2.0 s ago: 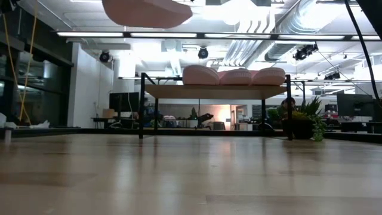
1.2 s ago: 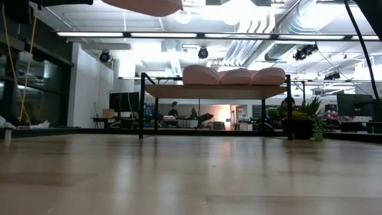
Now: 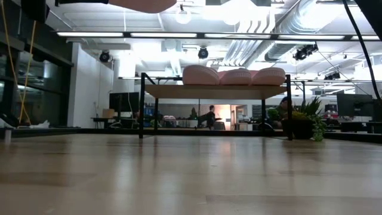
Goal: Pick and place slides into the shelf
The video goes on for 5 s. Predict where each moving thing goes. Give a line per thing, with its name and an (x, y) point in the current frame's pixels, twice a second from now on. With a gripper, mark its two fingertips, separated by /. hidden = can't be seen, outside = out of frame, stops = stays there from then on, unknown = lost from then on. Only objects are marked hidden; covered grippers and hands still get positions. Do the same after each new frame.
pink slide sandal: (137, 0) (133, 4) (131, 5) (131, 13) (138, 18) (144, 23) (153, 28) (158, 41) (160, 51) (162, 61) (163, 65)
robot's left gripper: outside outside outside outside outside (134, 15)/(134, 18) (148, 24)/(148, 27) (154, 37)/(154, 39) (157, 46)/(157, 48) (159, 58)/(159, 60) (164, 66)/(164, 68)
robot's right gripper: outside outside outside outside (172, 15)/(178, 18) (190, 10)/(195, 13) outside outside outside stops

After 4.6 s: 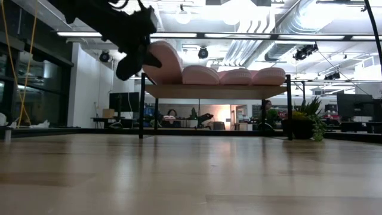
pink slide sandal: (162, 63) (163, 65) (163, 68) (164, 68) (164, 71) stops
robot's left gripper: (161, 62)/(161, 64) (164, 66)/(164, 68) (165, 69)/(164, 72) (163, 72)/(163, 74) (164, 76)/(164, 78) (166, 73)/(165, 82) (164, 73)/(164, 83) (167, 62)/(166, 74) (177, 37)/(176, 44) outside outside

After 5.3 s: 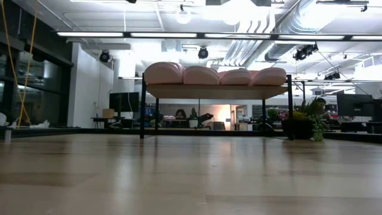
robot's left gripper: outside outside outside outside outside outside (113, 4)/outside (103, 11)/outside (100, 20)/(90, 8) (100, 20)/(90, 8) (100, 24)/(91, 13)

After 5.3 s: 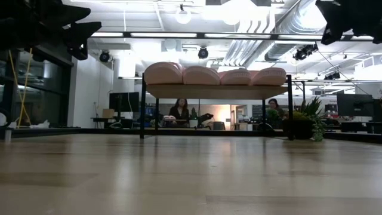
robot's left gripper: (101, 24)/(91, 13) (101, 29)/(92, 19) (101, 42)/(92, 34) (102, 59)/(94, 53) (101, 70)/(95, 65) stops
robot's right gripper: outside/(316, 1) (325, 3)/(314, 11) (324, 17)/(312, 24) (324, 31)/(312, 38) (324, 34)/(312, 40) (323, 37)/(311, 43) stops

